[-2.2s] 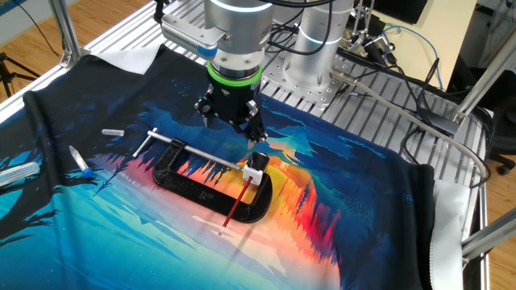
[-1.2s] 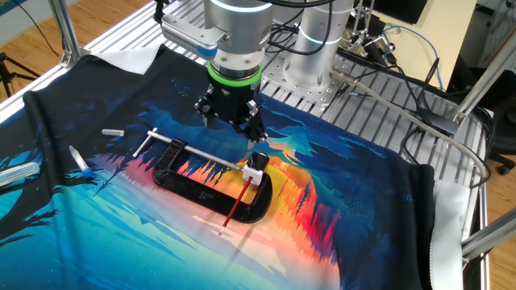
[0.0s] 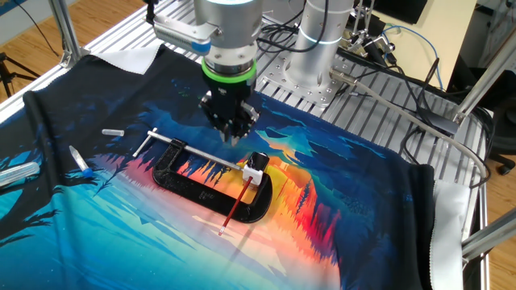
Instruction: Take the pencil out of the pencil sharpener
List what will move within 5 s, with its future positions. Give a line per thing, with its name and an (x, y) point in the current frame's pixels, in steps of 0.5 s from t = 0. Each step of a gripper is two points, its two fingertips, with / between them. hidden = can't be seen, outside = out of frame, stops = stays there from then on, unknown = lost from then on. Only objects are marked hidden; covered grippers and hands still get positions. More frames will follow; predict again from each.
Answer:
gripper: (235, 142)/(226, 139) (234, 151)/(234, 151) (238, 168)/(230, 164) (242, 184)/(234, 179) (242, 195)/(234, 190) (238, 205)/(231, 200) stops

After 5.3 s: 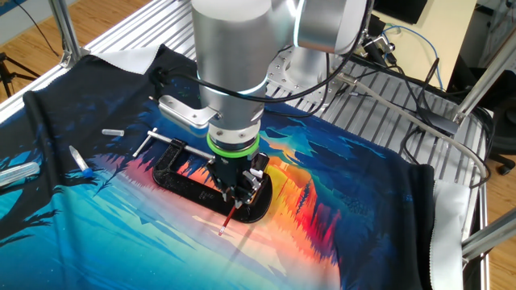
gripper: (239, 204)/(232, 199) (240, 208)/(233, 203) (241, 210)/(234, 206) (242, 211)/(235, 207) (241, 212)/(234, 207) (242, 212)/(235, 207) (242, 212)/(235, 207) (242, 212)/(235, 208) (239, 210)/(236, 209) (237, 211)/(235, 209) (233, 214)/(230, 213)

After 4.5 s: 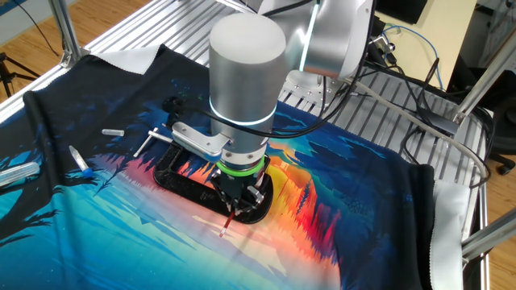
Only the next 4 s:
red pencil: (237, 206) (231, 209) (223, 213) (214, 218) (203, 223) (192, 225) (189, 228) (186, 230) (185, 232)
gripper: (237, 211)/(235, 209) (233, 214)/(230, 213) (227, 221)/(225, 220) (215, 227)/(213, 226) (198, 229)/(196, 228) (187, 234)/(185, 233) (186, 233)/(184, 232) (185, 232)/(180, 229) (185, 234)/(177, 229)

